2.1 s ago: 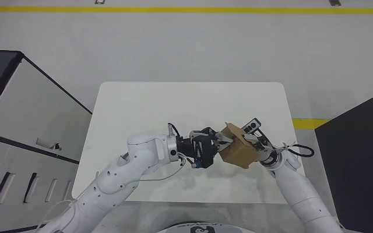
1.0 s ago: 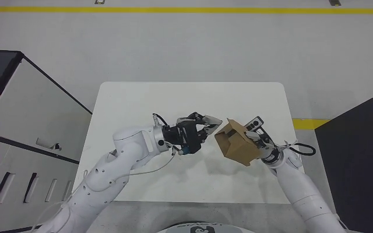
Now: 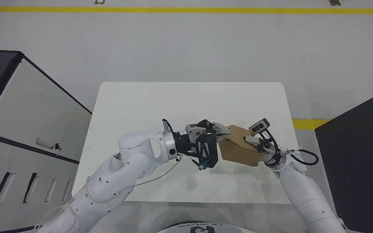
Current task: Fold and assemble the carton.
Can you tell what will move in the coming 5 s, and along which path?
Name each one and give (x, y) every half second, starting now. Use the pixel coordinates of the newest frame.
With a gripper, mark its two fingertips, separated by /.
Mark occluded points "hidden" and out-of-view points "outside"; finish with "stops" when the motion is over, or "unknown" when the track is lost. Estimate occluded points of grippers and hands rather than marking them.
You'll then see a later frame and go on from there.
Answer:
robot's left gripper: (230, 129)/(230, 129) (230, 133)/(230, 134) (234, 141)/(234, 141) (229, 133)/(229, 133) (227, 133)/(227, 133) (232, 140)/(232, 140) (236, 143)/(236, 143) (237, 145)/(237, 146) (234, 141)/(234, 141) (231, 136)/(231, 137) (231, 136)/(231, 137)
robot's right gripper: (242, 140)/(241, 140) (247, 138)/(246, 138) (248, 139)/(247, 139) (247, 140)/(247, 140) (246, 139)/(246, 139) (246, 140)/(246, 140) (245, 141)/(245, 141) (244, 143)/(244, 143) (246, 143)/(246, 144) (249, 142)/(249, 142) (249, 142)/(249, 142)

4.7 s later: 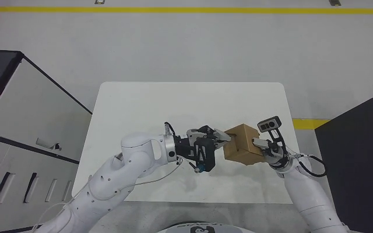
brown cardboard carton: (245, 145) (245, 145) (243, 143) (241, 142) (240, 141) stops
robot's right gripper: (249, 142)/(249, 142) (249, 142)/(249, 142) (248, 140)/(247, 140) (244, 138)/(244, 138) stops

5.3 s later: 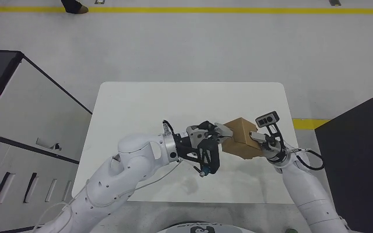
brown cardboard carton: (242, 139) (247, 133) (252, 125) (257, 115) (255, 110) (251, 108) (246, 108) (244, 108) (237, 111) (221, 116) (212, 121)
robot's left gripper: (232, 130)/(232, 130) (221, 106)/(226, 148) (206, 102)/(217, 150) (193, 105)/(208, 152) (190, 107)/(204, 153) (182, 109)/(194, 153) (169, 102)/(181, 144) (147, 97)/(158, 139) (152, 100)/(161, 145) stops
robot's right gripper: (247, 136)/(246, 136) (251, 133)/(250, 133) (253, 126)/(253, 126) (244, 122)/(244, 122) (238, 122)/(238, 122) (229, 125)/(229, 125) (229, 125)/(229, 124) (229, 125)/(229, 124) (227, 127)/(227, 126) (216, 131)/(216, 131) (211, 134)/(211, 134)

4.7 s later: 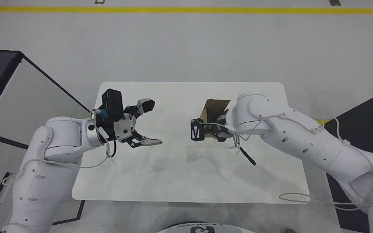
brown cardboard carton: (214, 119) (211, 122) (206, 126) (202, 128) (202, 130) stops
robot's right gripper: (213, 134)/(213, 133) (211, 135)/(211, 134) (206, 139)/(206, 139) (202, 141)/(202, 140) (202, 142)/(202, 142) (203, 147)/(203, 139) (200, 149)/(201, 133) (205, 150)/(210, 119) (218, 148)/(223, 115) (226, 147)/(224, 122) (237, 131)/(228, 121)

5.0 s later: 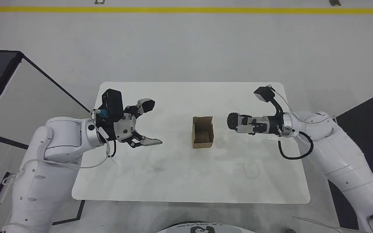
robot's left gripper: (152, 100)/(161, 145) (174, 117)/(179, 155) (182, 131)/(184, 136) (194, 137)/(194, 137) (196, 128)/(196, 128) (196, 129)/(196, 129) (196, 129)/(196, 129) (197, 130)/(197, 130) stops
robot's right gripper: (237, 131)/(228, 121) (238, 127)/(231, 123) (228, 124)/(228, 124) (221, 126)/(221, 126) (215, 127)/(215, 127) (211, 128)/(211, 128) (208, 129)/(208, 129) (207, 130)/(207, 130) (206, 131)/(206, 131) (205, 129)/(205, 129) (210, 128)/(210, 129)

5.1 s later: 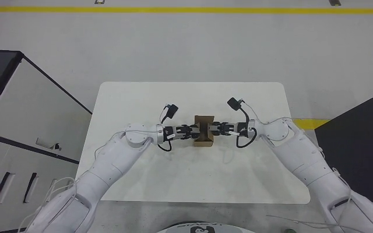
robot's left gripper: (200, 131)/(200, 131) (202, 132)/(202, 132) (203, 133)/(203, 133) (203, 133)/(203, 132) (203, 132)/(203, 132) (202, 133)/(203, 133) (202, 133)/(202, 133) (202, 134)/(202, 134) (202, 132)/(202, 132) (203, 132)/(203, 132) (201, 142)/(201, 142)
robot's right gripper: (209, 129)/(210, 129) (207, 129)/(207, 129) (205, 129)/(205, 129) (204, 129)/(204, 129) (203, 129)/(204, 129) (204, 130)/(204, 130) (205, 129)/(205, 129) (205, 129)/(205, 129) (206, 128)/(207, 128) (216, 127)/(220, 129) (233, 112)/(229, 119)

